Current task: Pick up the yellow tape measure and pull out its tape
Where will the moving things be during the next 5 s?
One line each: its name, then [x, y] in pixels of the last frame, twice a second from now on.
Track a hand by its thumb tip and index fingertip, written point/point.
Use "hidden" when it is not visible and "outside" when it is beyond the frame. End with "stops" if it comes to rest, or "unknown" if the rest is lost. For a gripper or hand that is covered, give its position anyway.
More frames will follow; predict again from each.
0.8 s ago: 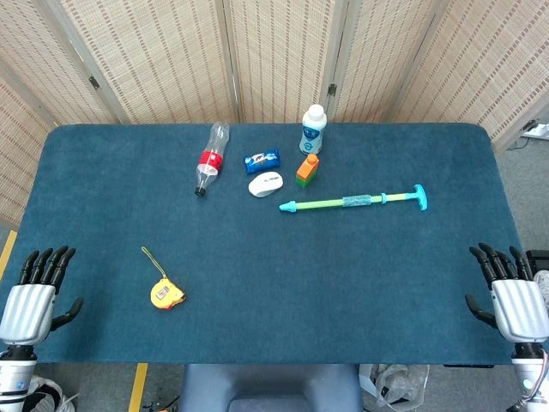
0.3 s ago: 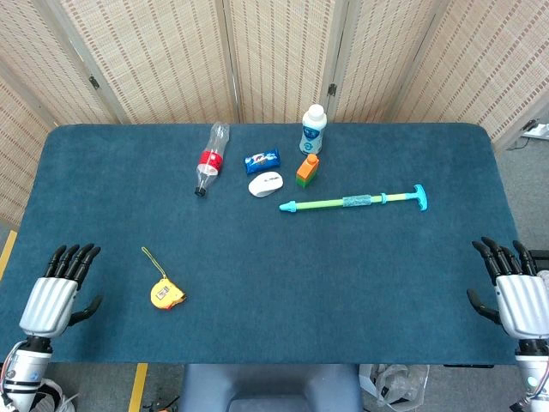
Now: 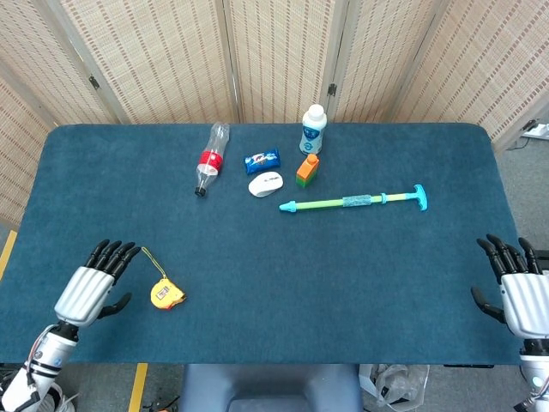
yellow tape measure: [166, 294] [166, 294] [167, 295] [166, 296] [163, 297] [166, 297] [166, 297] [176, 283] [197, 265] [232, 246] [255, 243]
left robot hand: [130, 294]/[139, 248] [158, 304]/[181, 266] [157, 310]/[180, 275] [151, 313]/[172, 280] [146, 313]/[165, 280] [155, 311]/[172, 280] [157, 311]/[173, 281] [168, 298]/[183, 267] [189, 281]/[203, 249] [225, 263]/[239, 230] [248, 259]/[263, 226]
right robot hand: [473, 288]/[478, 239] [474, 288]/[480, 239] [473, 288]/[479, 241] [472, 289]/[478, 242] [470, 289]/[477, 242] [473, 290]/[479, 243] [471, 289]/[478, 242] [459, 285]/[462, 240] [424, 275]/[422, 238] [359, 258]/[353, 232] [311, 248]/[305, 227]

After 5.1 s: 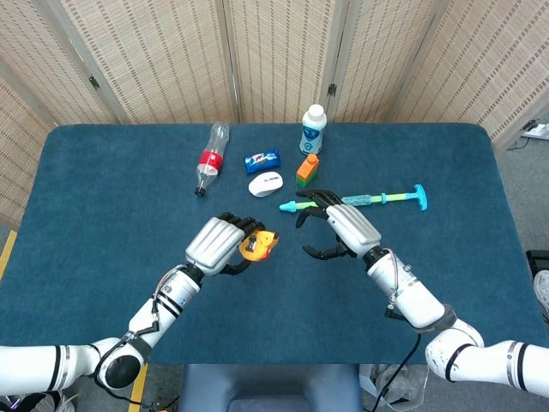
yellow tape measure: [256, 245] [255, 249] [253, 251] [253, 251] [252, 251] [251, 251] [250, 250] [241, 246] [222, 245] [206, 243] [198, 239]
left robot hand: [250, 261]/[264, 227] [248, 265]/[262, 232] [247, 267]/[261, 233] [247, 267]/[260, 233] [246, 267]/[259, 233] [245, 268]/[258, 234] [244, 267]/[256, 233] [236, 264]/[248, 231] [218, 261]/[229, 229] [202, 259]/[212, 227] [194, 255]/[204, 224]
right robot hand: [304, 248]/[298, 227] [280, 247]/[273, 227] [273, 247]/[267, 231] [273, 248]/[269, 237] [273, 247]/[274, 243] [272, 247]/[274, 243] [272, 246]/[274, 242] [275, 244]/[278, 241] [295, 244]/[297, 240] [320, 246]/[322, 242] [341, 250]/[342, 246]

